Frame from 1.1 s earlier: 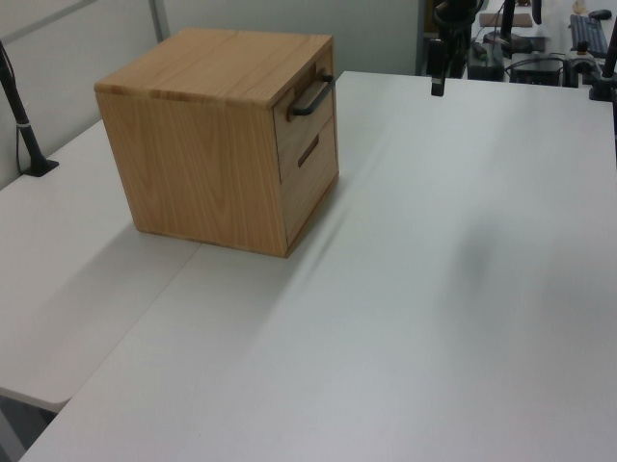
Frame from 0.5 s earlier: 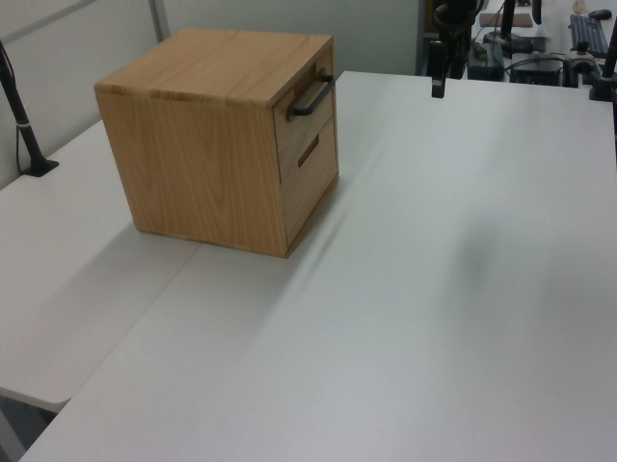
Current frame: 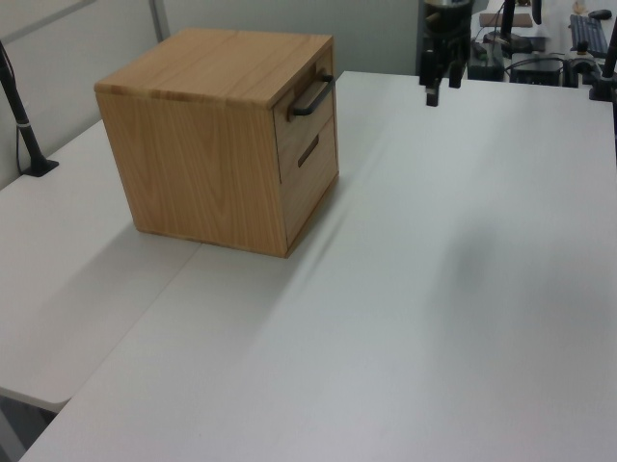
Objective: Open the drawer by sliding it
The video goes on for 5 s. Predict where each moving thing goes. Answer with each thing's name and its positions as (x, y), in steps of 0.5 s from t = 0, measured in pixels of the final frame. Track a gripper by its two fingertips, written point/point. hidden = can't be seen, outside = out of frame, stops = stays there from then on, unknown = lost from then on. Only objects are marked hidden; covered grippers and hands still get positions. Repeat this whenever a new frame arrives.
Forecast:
wooden drawer with black handle: (264, 105) (264, 105) (264, 105) (264, 105) (267, 105) (277, 106) (293, 108) (316, 111) (331, 113) (348, 115) (356, 116)
gripper: (453, 89)/(432, 106) (387, 97)/(347, 90) (350, 106)/(317, 89) (325, 116)/(306, 104) (322, 103)/(313, 97) (342, 99)/(335, 94) (356, 102)/(348, 98) (383, 107)/(375, 102) (396, 108)/(387, 104) (420, 109)/(412, 105) (427, 110)/(417, 105)

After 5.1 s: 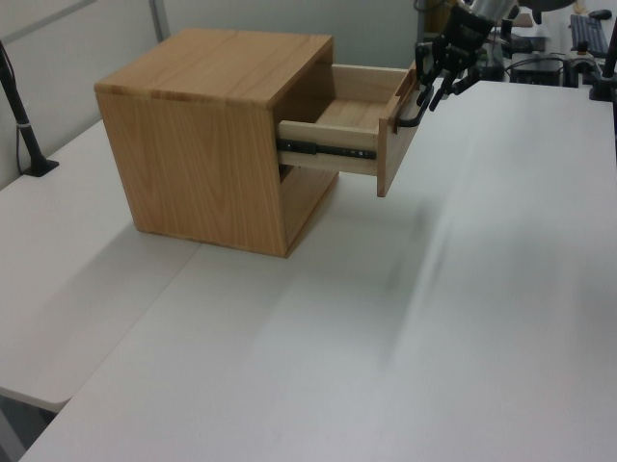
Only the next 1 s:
gripper: (428, 109)/(418, 105) (444, 89)/(411, 73) (479, 79)/(450, 82)

